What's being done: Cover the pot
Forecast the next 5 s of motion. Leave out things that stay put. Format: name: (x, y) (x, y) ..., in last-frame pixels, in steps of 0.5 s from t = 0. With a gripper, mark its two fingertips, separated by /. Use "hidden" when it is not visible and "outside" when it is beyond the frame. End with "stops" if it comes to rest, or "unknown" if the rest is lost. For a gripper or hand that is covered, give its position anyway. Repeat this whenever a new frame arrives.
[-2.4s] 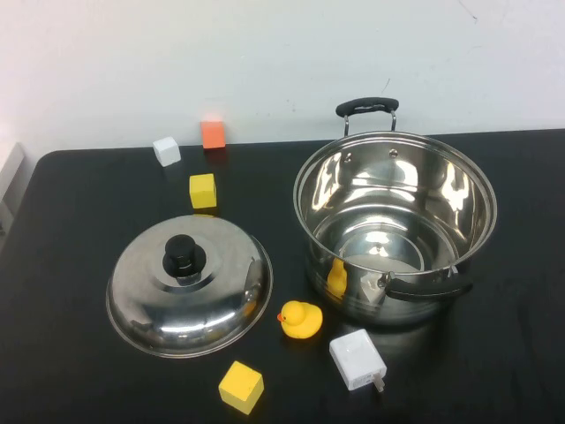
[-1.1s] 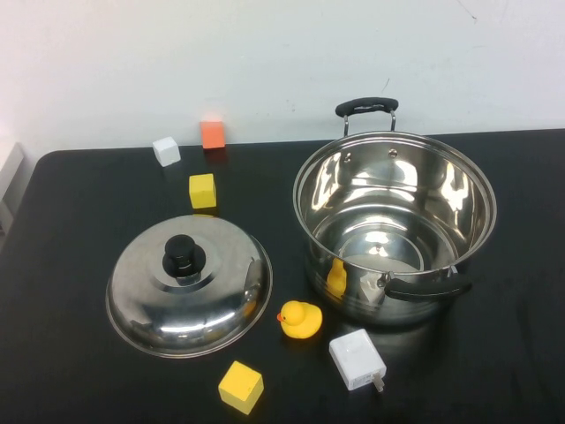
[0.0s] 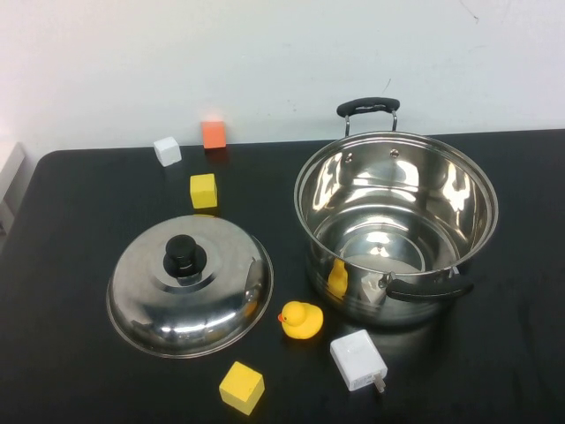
steel pot lid with black knob: (189, 286) (189, 286) (189, 286) (189, 286) (189, 286) (187, 274) (176, 210) (284, 136) (385, 142) (398, 185) (393, 203)
robot's left gripper: outside outside outside (19, 150)/(19, 150) (156, 236)/(186, 243) (173, 250)/(214, 258) (171, 212)/(205, 222) outside (386, 104)/(416, 118) (389, 129)/(417, 139) (389, 149)/(417, 159)

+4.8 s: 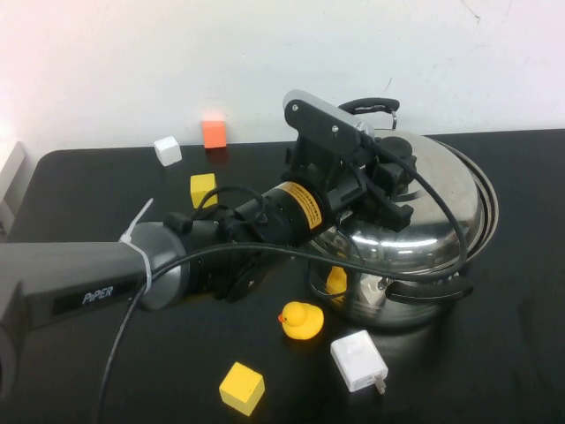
robot's left gripper: (388, 147)/(416, 158) (395, 143)/(422, 154) (398, 149)/(424, 160) (390, 140)/(428, 157) outside/(375, 13) outside outside outside outside outside outside

